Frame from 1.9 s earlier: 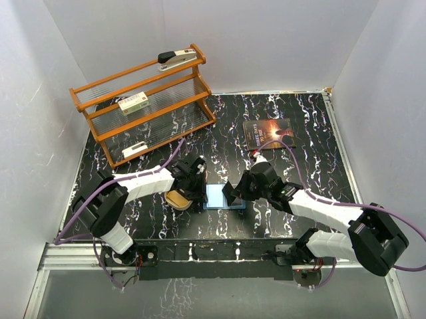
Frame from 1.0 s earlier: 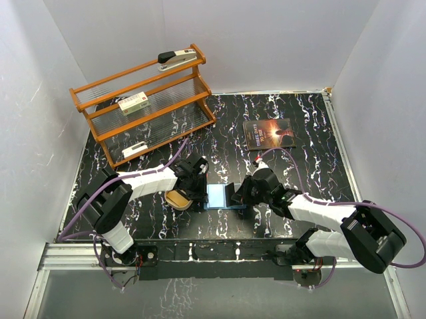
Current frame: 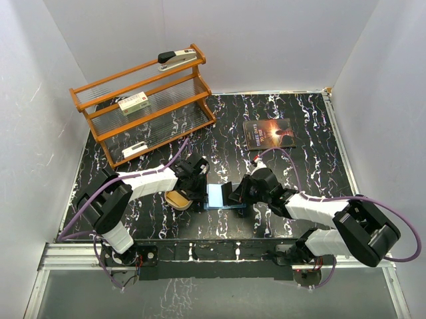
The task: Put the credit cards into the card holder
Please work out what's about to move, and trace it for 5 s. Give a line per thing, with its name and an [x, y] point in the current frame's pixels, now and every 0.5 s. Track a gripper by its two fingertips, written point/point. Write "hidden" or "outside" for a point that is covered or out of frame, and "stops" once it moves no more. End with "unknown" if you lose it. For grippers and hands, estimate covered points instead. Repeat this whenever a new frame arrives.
black credit card: [228, 193] [227, 193] [228, 194] [225, 194] [225, 195] [224, 195] [221, 195] [219, 195] [218, 195] stops
robot's left gripper: [205, 200]/[207, 200] [205, 200]/[207, 200] [205, 200]/[207, 200] [205, 200]/[206, 200] [204, 200]/[206, 200] [204, 199]/[206, 199] [204, 199]/[206, 199] [204, 199]/[206, 199] [203, 195]/[208, 194] [205, 191]/[214, 190] [208, 191]/[218, 190]
robot's right gripper: [230, 196]/[231, 196] [229, 196]/[230, 196] [230, 198]/[231, 198] [227, 198]/[228, 198] [226, 195]/[232, 197] [226, 193]/[233, 195] [222, 194]/[226, 195] [219, 196]/[223, 197] [223, 193]/[226, 193] stops

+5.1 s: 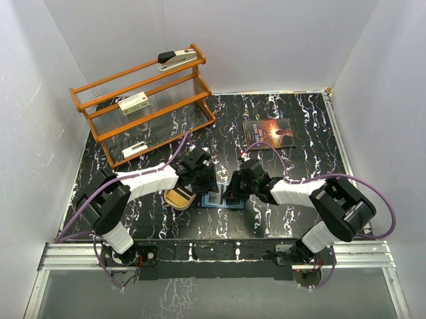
black credit card: [216, 194] [215, 194] [218, 193] [233, 193] stops
robot's left gripper: [208, 192]/[218, 191] [206, 191]/[217, 190] [211, 191]/[219, 190] [225, 189]/[232, 187] [228, 191]/[236, 189] [188, 174]/[198, 169] [159, 189]/[169, 183] [161, 192]/[170, 185] [164, 195]/[170, 190] stops
robot's right gripper: [223, 196]/[224, 196] [222, 195]/[223, 195] [222, 195]/[223, 195] [231, 192]/[235, 192] [244, 178]/[251, 179] [228, 172]/[241, 173] [204, 165]/[223, 162] [186, 173]/[206, 166] [175, 182]/[194, 173] [175, 185]/[193, 174] [168, 192]/[184, 183]

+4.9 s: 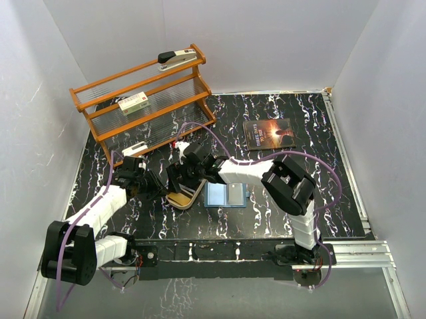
tan oval tray of cards: [186, 186] [187, 185] [187, 185] [187, 185] [188, 186] [188, 188] [186, 193] [185, 198] [183, 201] stops
robot's left gripper: [166, 194]/[169, 192] [167, 193]/[169, 191] [167, 193]/[169, 191] [167, 193]/[169, 191] [166, 185]/[171, 180] [163, 187]/[168, 182] [164, 194]/[168, 189] [163, 196]/[169, 191] [162, 197]/[168, 190] [150, 203]/[157, 192] [150, 203]/[158, 193]
robot's right gripper: [168, 190]/[185, 181] [167, 194]/[182, 186] [172, 193]/[182, 188] [177, 196]/[183, 193] [179, 197]/[185, 192] [179, 202]/[185, 194] [177, 211]/[186, 201] [174, 217]/[185, 203] [170, 218]/[181, 204] [170, 216]/[181, 205] [173, 211]/[177, 207]

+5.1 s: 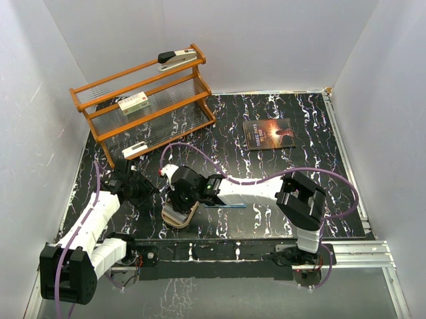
black credit card: hidden hidden [186, 187] [206, 188] [225, 190] [230, 191] [230, 191] [231, 191] [229, 192] stops
robot's left gripper: [151, 202]/[158, 192] [158, 195]/[166, 188] [169, 186]/[176, 182] [201, 190]/[207, 189] [208, 198]/[212, 198] [206, 197]/[208, 197] stops
robot's right gripper: [174, 209]/[177, 207] [177, 200]/[178, 199] [192, 182]/[193, 182] [226, 179]/[227, 179] [233, 187]/[234, 187] [234, 187]/[235, 187] [234, 188]/[235, 188] [235, 188]/[236, 188] [234, 190]/[235, 191] stops

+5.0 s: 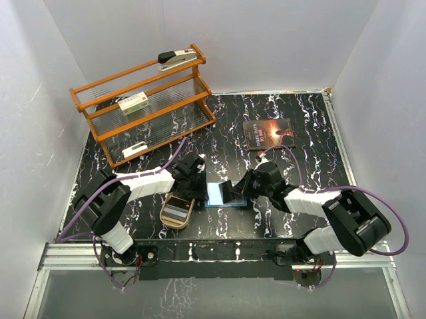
black credit card: [227, 192] [225, 192] [224, 193] [223, 193] [221, 193] [219, 193] [218, 193] hidden hidden hidden hidden
robot's left gripper: [207, 198]/[208, 198] [207, 198]/[209, 198] [208, 198]/[209, 198] [208, 198]/[210, 198] [208, 198]/[210, 198] [208, 198]/[210, 198] [202, 191]/[211, 191] [175, 180]/[188, 176] [144, 200]/[156, 188] [137, 218]/[148, 204] [141, 222]/[150, 208]
robot's right gripper: [231, 189]/[232, 190] [230, 191]/[232, 191] [228, 193]/[230, 194] [224, 191]/[229, 193] [224, 190]/[229, 192] [224, 191]/[226, 192] [224, 187]/[233, 188] [203, 187]/[215, 184] [172, 209]/[187, 198] [166, 215]/[180, 202] [168, 212]/[175, 205]

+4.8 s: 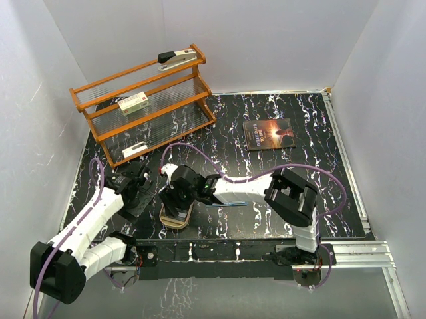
black credit card: hidden hidden [175, 207] [175, 206] [176, 205] [176, 204] [183, 192] [193, 176] [195, 169] stops
robot's left gripper: [138, 219]/[148, 204] [145, 223]/[154, 209] [145, 223]/[154, 208] [145, 221]/[154, 208] [144, 218]/[153, 205] [145, 209]/[156, 197] [154, 193]/[167, 183] [176, 180]/[184, 173] [189, 171]/[191, 166] [191, 170]/[191, 169] [190, 171]/[191, 171]
robot's right gripper: [167, 213]/[178, 202] [168, 211]/[174, 206] [171, 207]/[174, 204] [172, 205]/[174, 203] [175, 196]/[177, 195] [177, 195]/[178, 194] [181, 185]/[182, 184] [200, 169]/[201, 169] [200, 161]/[201, 161] [201, 164]/[204, 164] [220, 174]/[231, 173]

